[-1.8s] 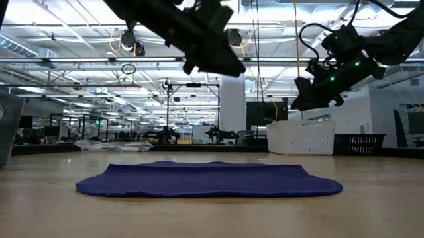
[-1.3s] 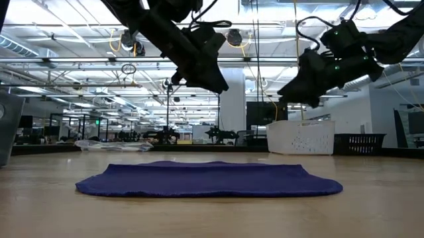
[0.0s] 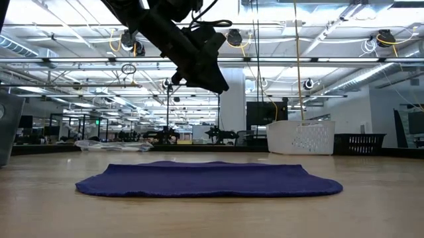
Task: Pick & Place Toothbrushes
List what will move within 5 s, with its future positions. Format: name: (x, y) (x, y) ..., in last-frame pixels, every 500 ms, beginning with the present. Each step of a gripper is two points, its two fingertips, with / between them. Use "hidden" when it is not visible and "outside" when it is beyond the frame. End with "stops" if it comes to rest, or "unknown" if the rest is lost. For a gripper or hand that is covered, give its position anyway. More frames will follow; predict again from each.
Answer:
orange wrapped toothbrush: hidden hidden hidden hidden hidden (401, 15) (329, 19) (298, 19) (284, 23) (279, 26) (277, 26)
robot's left gripper: (223, 91)/(228, 89) (223, 91)/(229, 89) (222, 93)/(227, 91) (222, 93)/(227, 91) (222, 93)/(227, 91) (240, 73)/(244, 69) (248, 58)/(252, 52) (259, 26)/(263, 18) (261, 15)/(265, 7) (263, 5)/outside (264, 3)/(265, 2)
robot's right gripper: outside outside outside outside outside (409, 57)/(406, 58) (317, 25)/(316, 26) (290, 30)/(290, 31) (279, 35)/(279, 35) (274, 40)/(274, 40) (273, 38)/(273, 40)

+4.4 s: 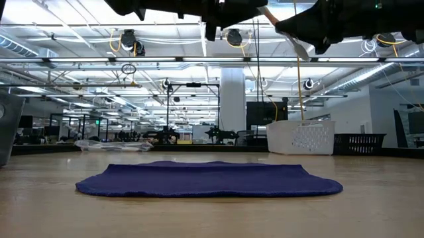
orange wrapped toothbrush: (280, 26) (277, 26) (254, 17) (221, 4) hidden hidden hidden hidden hidden hidden hidden
robot's left gripper: (263, 8)/outside (264, 3)/(265, 1) outside outside outside outside outside outside outside outside outside
robot's right gripper: (276, 38)/(276, 38) (273, 38)/(273, 39) (273, 37)/(274, 43) (274, 43)/(274, 49) (274, 43)/(274, 49) (274, 43)/(274, 49) (274, 49)/(274, 54) (273, 53)/(273, 58) (276, 61)/(277, 65) stops

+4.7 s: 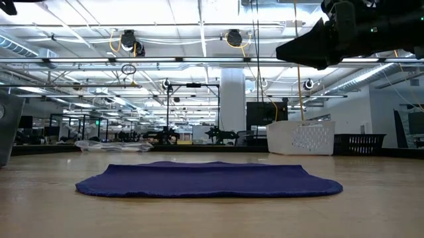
robot's left gripper: outside outside (65, 86)/(68, 86) (102, 106)/(106, 107) (101, 134)/(105, 136) (99, 139)/(102, 141) (97, 143)/(101, 145) (99, 145)/(100, 146) (102, 138)/(102, 138) (101, 139)/(104, 141) (99, 144)/(104, 147)

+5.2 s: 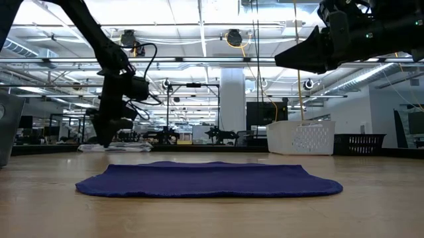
gray wrapped toothbrush: (112, 147) (109, 147) (106, 147) (106, 147) (104, 147) (102, 146) (103, 141) (119, 113) (145, 91) (175, 69) (202, 61)
robot's left gripper: (101, 145)/(105, 147) (96, 145)/(96, 145) (106, 126)/(106, 126) (99, 141)/(102, 142) (102, 144)/(108, 146) (104, 149)/(105, 150) (103, 141)/(103, 141) (119, 111)/(119, 111) (144, 89)/(144, 89) (175, 67)/(175, 67) (203, 59)/(203, 59)

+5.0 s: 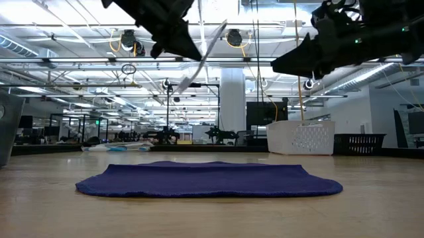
gray wrapped toothbrush: (202, 61) (237, 69) (256, 72) (266, 72) (270, 69) (286, 65) (318, 64) (346, 64) (355, 67) (341, 74) (325, 83)
robot's left gripper: (203, 59)/(203, 59) (235, 70)/(235, 70) (257, 72)/(257, 72) (265, 70)/(265, 70) (264, 74)/(265, 73) (265, 74)/(269, 70) (269, 73)/(272, 68) stops
robot's right gripper: (272, 73)/(274, 77) (270, 73)/(273, 76) (268, 47)/(269, 53) (268, 48)/(269, 50) (269, 48)/(269, 48) (285, 48)/(285, 48) (317, 49)/(317, 49) (345, 49)/(345, 49) (353, 54)/(353, 54) (339, 54)/(339, 54) (323, 72)/(323, 72)

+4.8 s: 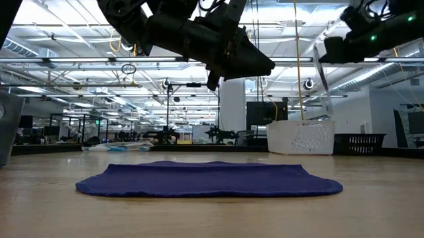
gray wrapped toothbrush: (322, 78) (329, 90) (335, 103) (342, 115) hidden hidden hidden hidden hidden hidden hidden
robot's right gripper: (322, 65)/(322, 65) (331, 77)/(331, 77) (335, 97)/(335, 97) (337, 106)/(337, 106) (334, 109)/(339, 108) (324, 108)/(331, 107) (309, 98)/(309, 102) (354, 83)/(344, 95) outside outside outside

